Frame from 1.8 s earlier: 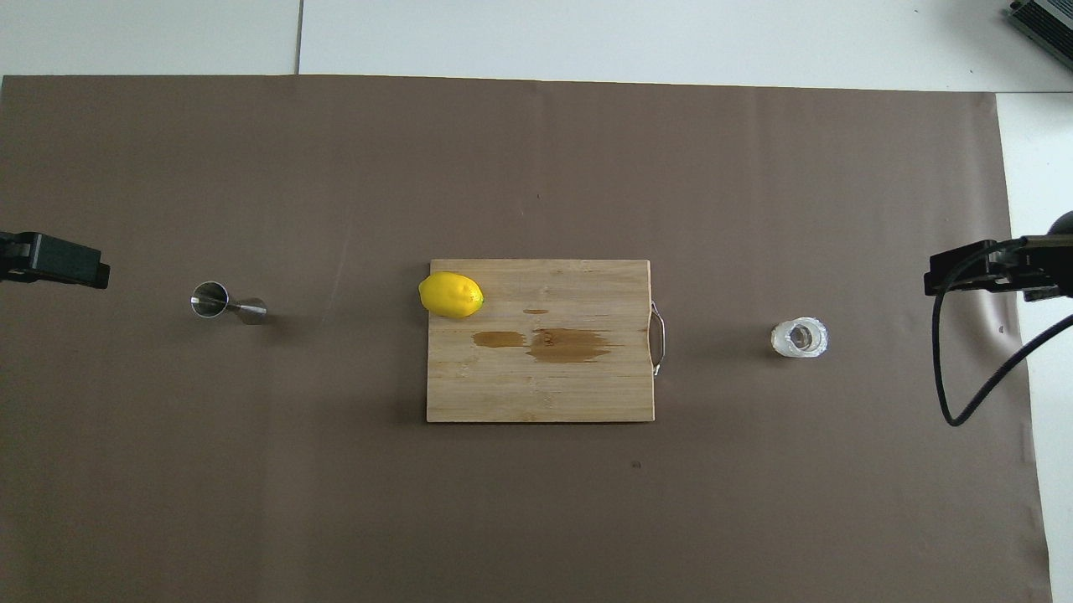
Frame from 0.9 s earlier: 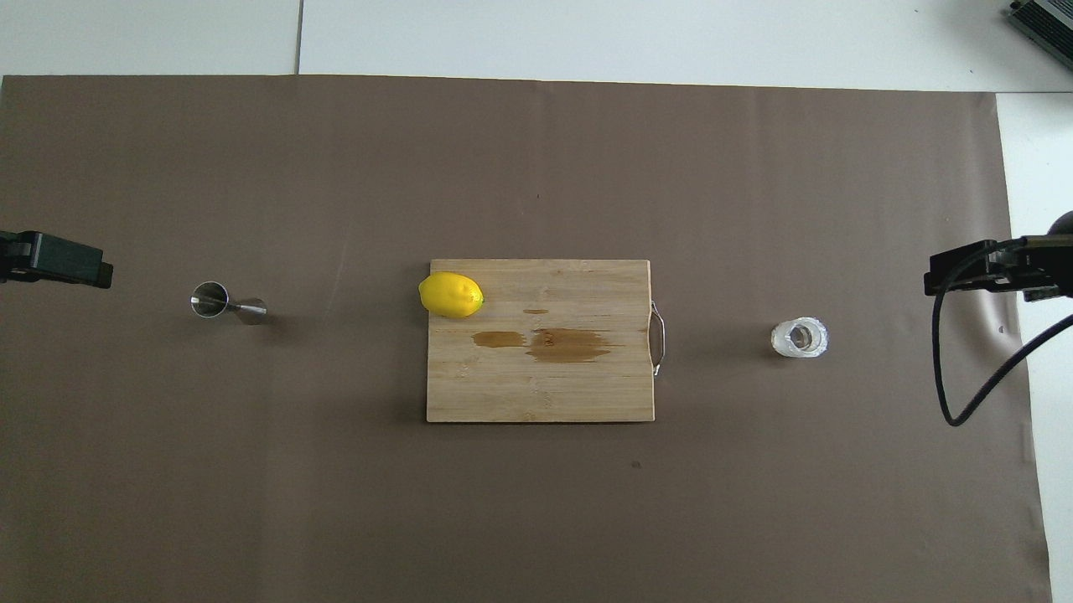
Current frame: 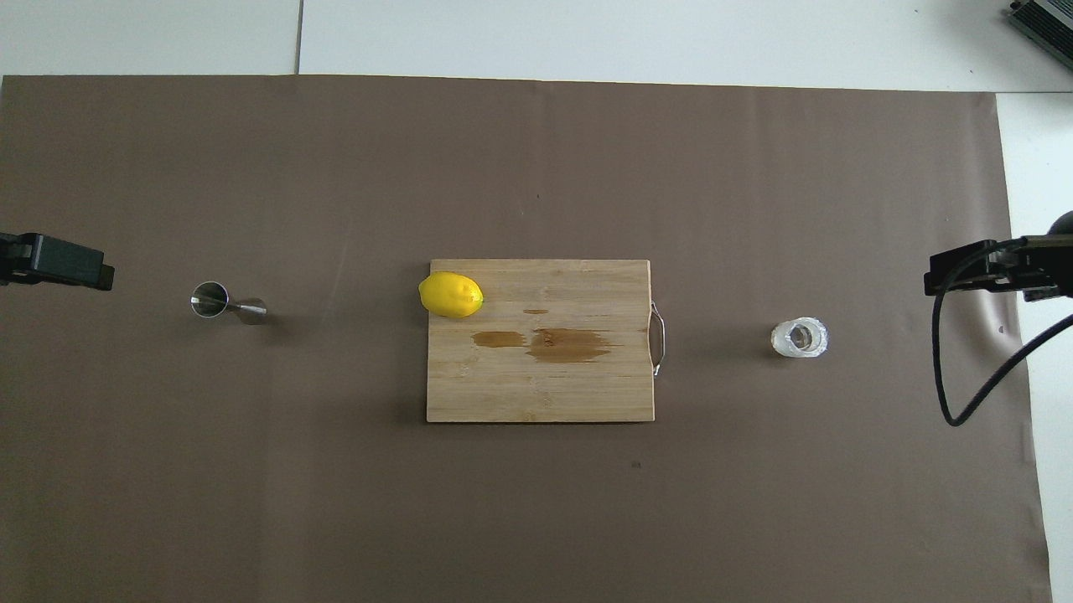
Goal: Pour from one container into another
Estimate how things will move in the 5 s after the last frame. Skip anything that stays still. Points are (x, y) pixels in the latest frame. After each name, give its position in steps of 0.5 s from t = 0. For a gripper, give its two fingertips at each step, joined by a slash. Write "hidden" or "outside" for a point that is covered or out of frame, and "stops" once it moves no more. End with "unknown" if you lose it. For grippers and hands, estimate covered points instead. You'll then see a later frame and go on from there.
robot's left gripper: (100, 277)/(2, 273) (82, 275)/outside (92, 262)/(25, 292) (123, 248)/(76, 296) (151, 250)/(119, 307) (176, 253)/(154, 313) (202, 266)/(179, 324) (228, 272)/(203, 329) (226, 270)/(201, 328) (226, 266)/(202, 325) (231, 271)/(212, 319)

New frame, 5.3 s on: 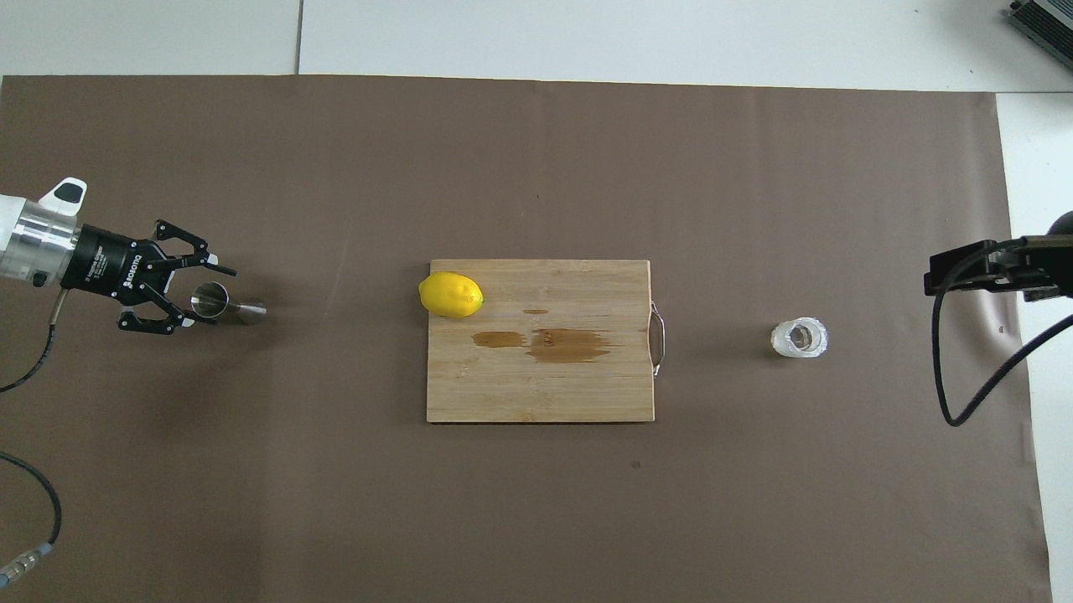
steel jigger: (226, 303) (228, 303) (230, 300) (242, 292) (289, 282) (374, 280) (479, 286) (545, 288) (566, 294) stops
robot's left gripper: (229, 272)/(211, 317) (229, 279)/(217, 311) (228, 278)/(216, 311) (232, 266)/(221, 300) (276, 248)/(264, 285) (386, 256)/(371, 295) (499, 262)/(484, 300) (552, 263)/(542, 298) (577, 273)/(568, 306) (577, 267)/(566, 308) (565, 230)/(542, 294)

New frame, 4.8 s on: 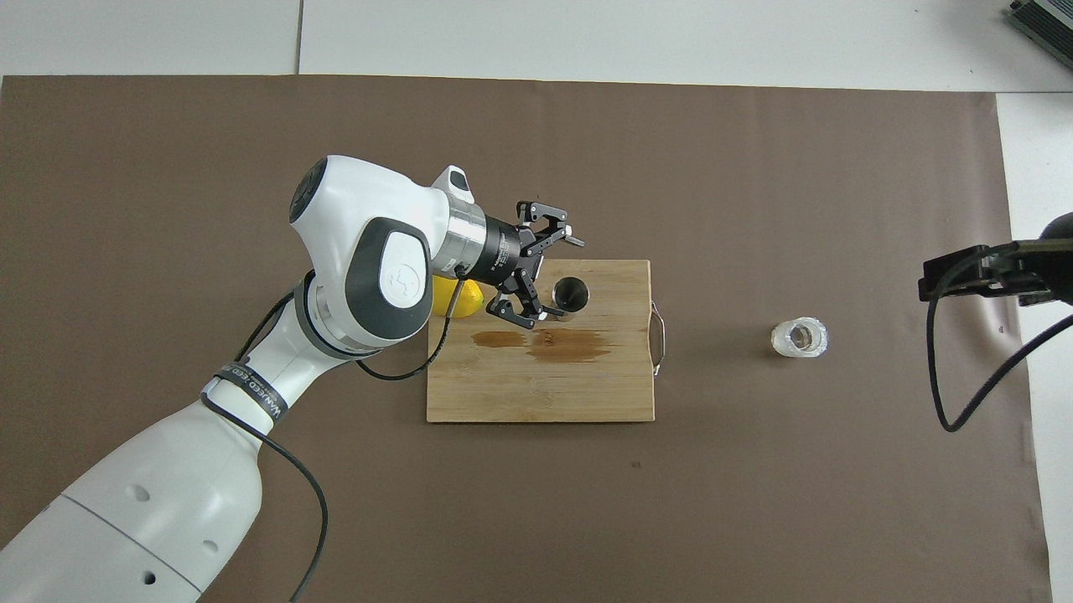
robot's left gripper: (575, 241)/(556, 305) (514, 218)/(480, 280) (413, 204)/(370, 264) (311, 218)/(251, 273) (212, 218)/(137, 265) (172, 241)/(87, 268) (139, 241)/(51, 254) (113, 253)/(25, 253) stops
robot's right gripper: (1020, 293)/(926, 289) (1004, 284)/(913, 282) (966, 274)/(888, 296) (933, 277)/(882, 326) (896, 294)/(877, 354) (850, 302)/(848, 364) (834, 307)/(832, 367) (807, 313)/(807, 370) (794, 315)/(795, 371) (791, 317)/(792, 366) (785, 323)/(785, 353)

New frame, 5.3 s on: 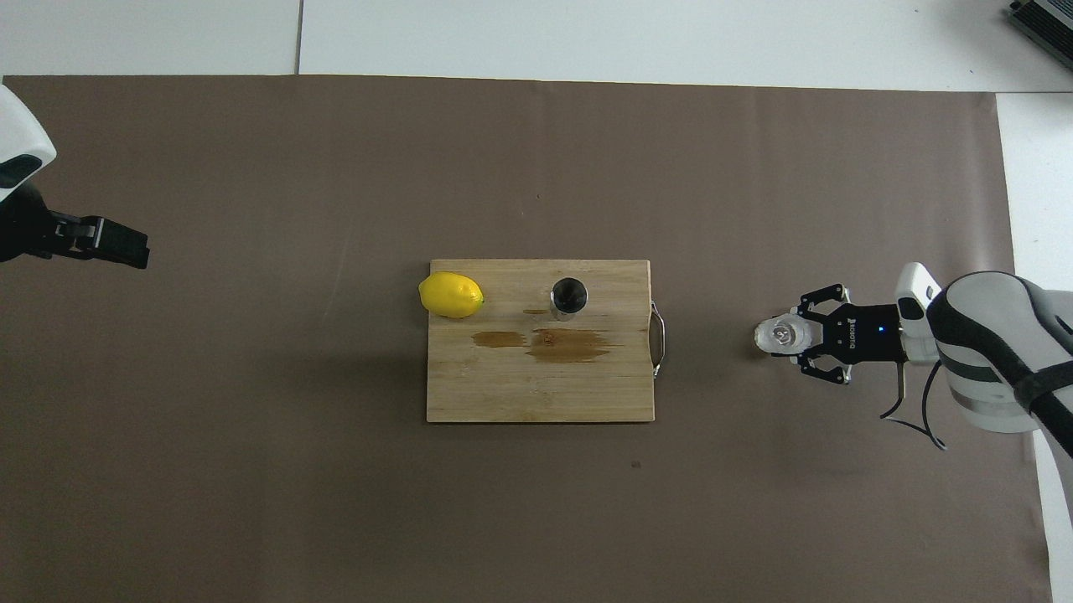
small clear glass: (781, 335) (745, 315) (709, 294) (662, 282) (625, 281) (614, 280) hidden hidden hidden hidden hidden
robot's right gripper: (773, 321)/(773, 351) (737, 298)/(737, 330) (705, 282)/(704, 315) (664, 270)/(659, 304) (634, 271)/(628, 305) (630, 263)/(626, 298) (623, 263)/(625, 299) (619, 267)/(625, 302) (615, 263)/(623, 297) (611, 258)/(621, 292) (611, 253)/(623, 286)

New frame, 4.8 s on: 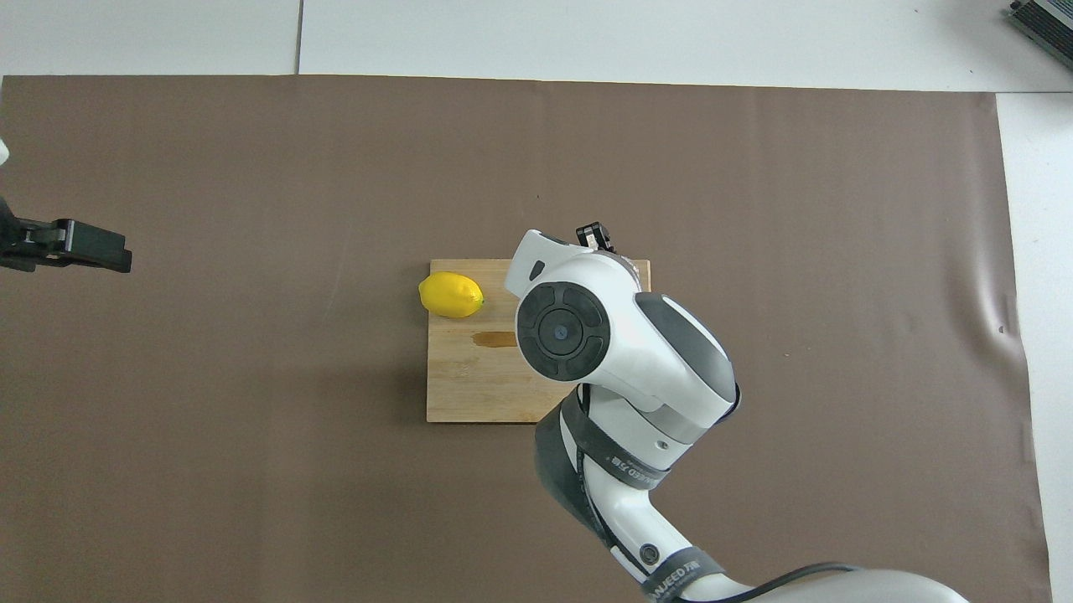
small clear glass: hidden (614, 275) (612, 275) (608, 277) (606, 281) (617, 278) (619, 280) (623, 284) (646, 289) (721, 300) (774, 330)
robot's right gripper: (610, 255)/(622, 289) (605, 252)/(620, 285) (605, 252)/(622, 284) (598, 259)/(618, 289) (597, 260)/(618, 291) (610, 255)/(624, 288) (614, 255)/(623, 290) (620, 263)/(625, 299) (650, 271)/(654, 306) (721, 287)/(726, 319) (766, 316)/(773, 347)

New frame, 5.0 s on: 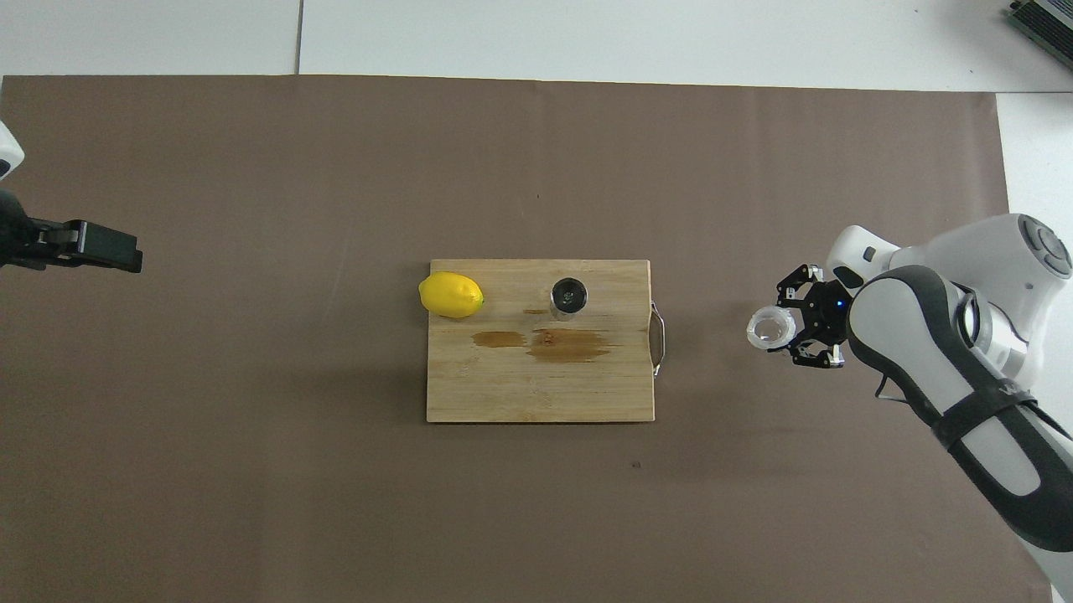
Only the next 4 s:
small clear glass: (773, 328) (791, 346) stops
robot's right gripper: (763, 313)/(769, 344) (782, 334)/(789, 363) (796, 314)/(808, 371) (848, 283)/(847, 348) (880, 254)/(846, 320) (937, 222)/(863, 261) (977, 248)/(888, 255) (978, 263)/(888, 260) (981, 269)/(891, 265)

